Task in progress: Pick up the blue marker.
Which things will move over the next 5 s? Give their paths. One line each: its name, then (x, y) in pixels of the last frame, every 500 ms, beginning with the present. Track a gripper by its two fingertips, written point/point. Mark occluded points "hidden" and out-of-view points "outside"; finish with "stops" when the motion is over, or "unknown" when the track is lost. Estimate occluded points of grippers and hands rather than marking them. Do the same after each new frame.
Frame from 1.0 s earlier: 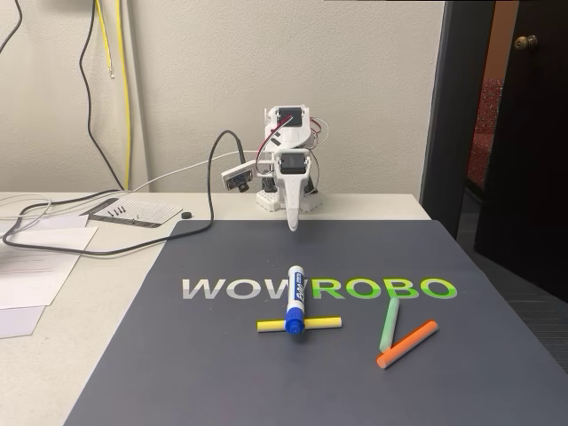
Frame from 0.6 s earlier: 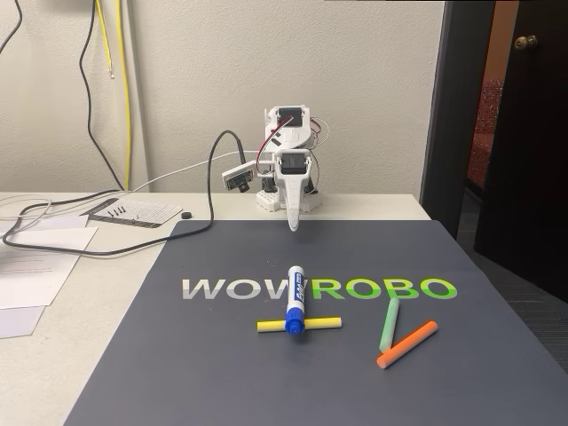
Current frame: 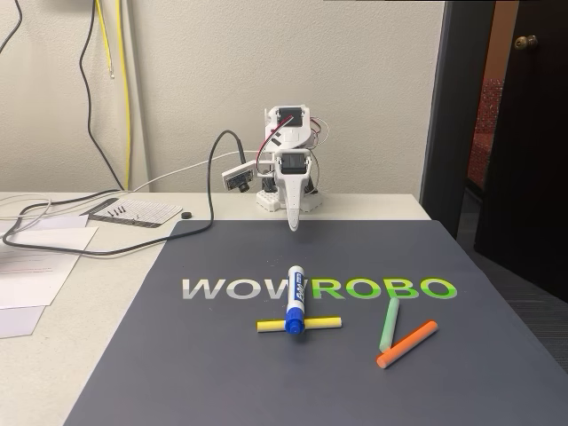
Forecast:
blue and white marker: (296, 298) (296, 298) (296, 298) (296, 298) (296, 298) (296, 298) (296, 298) (296, 298) (296, 298) (296, 298) (307, 299)
gripper: (293, 231)/(293, 231) (293, 231)/(293, 231) (293, 231)/(293, 231) (293, 228)/(293, 228) (300, 193)/(303, 192) (301, 225)/(316, 223) (306, 259)/(329, 259) (298, 287)/(329, 287) (268, 290)/(307, 291) (276, 310)/(317, 311) (301, 311)/(324, 311)

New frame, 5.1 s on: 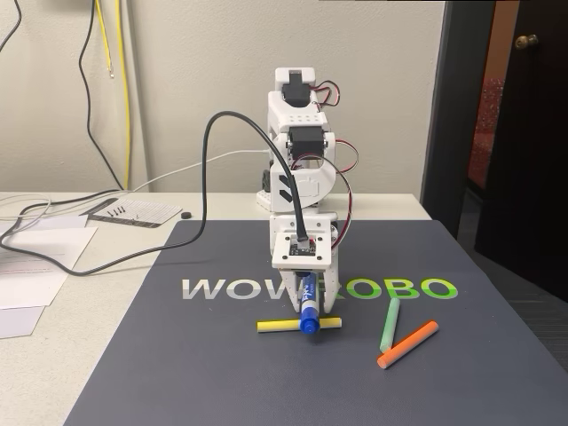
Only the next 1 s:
blue and white marker: (310, 299) (311, 287) (312, 183)
gripper: (302, 313)/(320, 314) (304, 313)/(312, 313) (315, 213)/(320, 212)

